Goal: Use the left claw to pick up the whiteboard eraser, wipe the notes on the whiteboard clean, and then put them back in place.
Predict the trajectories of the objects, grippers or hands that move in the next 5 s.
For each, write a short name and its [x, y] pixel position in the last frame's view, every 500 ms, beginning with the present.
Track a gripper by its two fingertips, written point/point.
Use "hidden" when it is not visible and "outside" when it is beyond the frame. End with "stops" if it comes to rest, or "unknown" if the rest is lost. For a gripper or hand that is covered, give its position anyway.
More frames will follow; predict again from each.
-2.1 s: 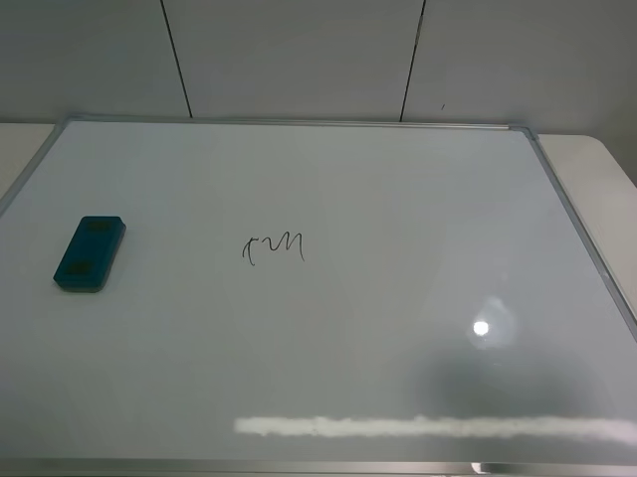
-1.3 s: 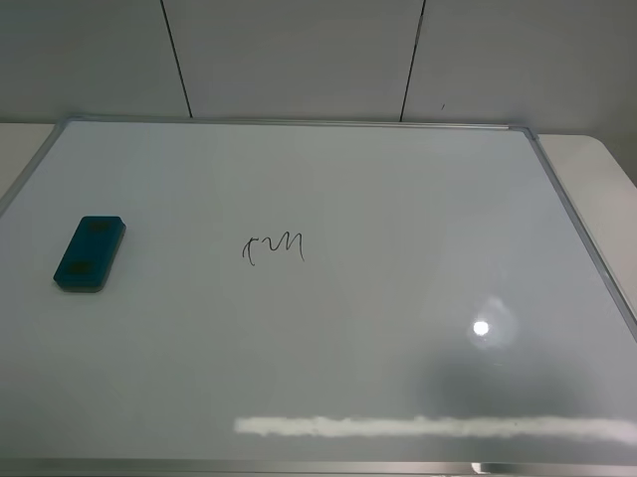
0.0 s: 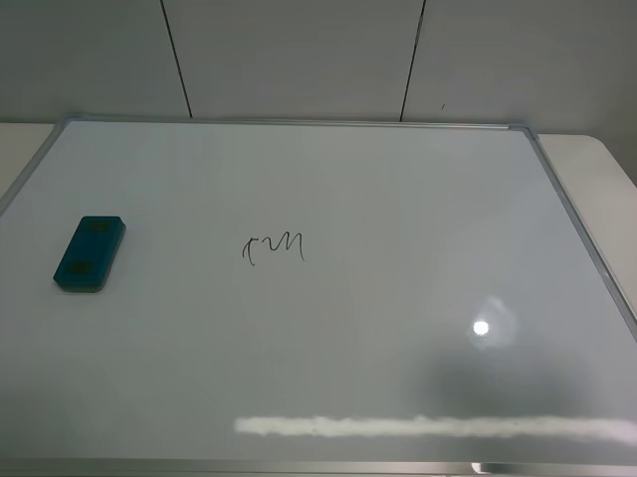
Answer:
teal whiteboard eraser: [90, 253] [90, 253] [90, 253] [90, 253] [90, 253] [105, 246] [139, 229] [173, 212] [208, 210] [246, 230] [255, 237]
black robot gripper: outside [0, 233]/[40, 232] [3, 244]/[97, 241] [23, 250]/[111, 250] [43, 256]/[125, 258] [71, 251]/[144, 254] [109, 233]/[171, 236] [148, 214]/[197, 218] [187, 209]/[227, 216] [226, 224]/[261, 238] [236, 230]/[269, 246]

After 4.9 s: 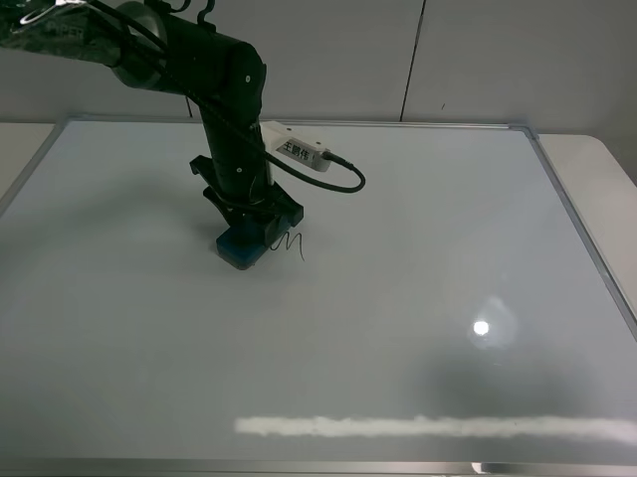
teal whiteboard eraser: [255, 236] [278, 256] [327, 297] [273, 250] [185, 241] [113, 242] [41, 242] [39, 260] [45, 262] [52, 271] [60, 280]
black robot gripper: [236, 230]/[269, 245] [259, 247]/[292, 265] [310, 284]/[341, 307] [252, 242]/[287, 255] [164, 243]/[205, 251] [88, 246]/[136, 252] [12, 249]/[68, 253] [7, 267]/[65, 273] [8, 265]/[71, 271] outside outside

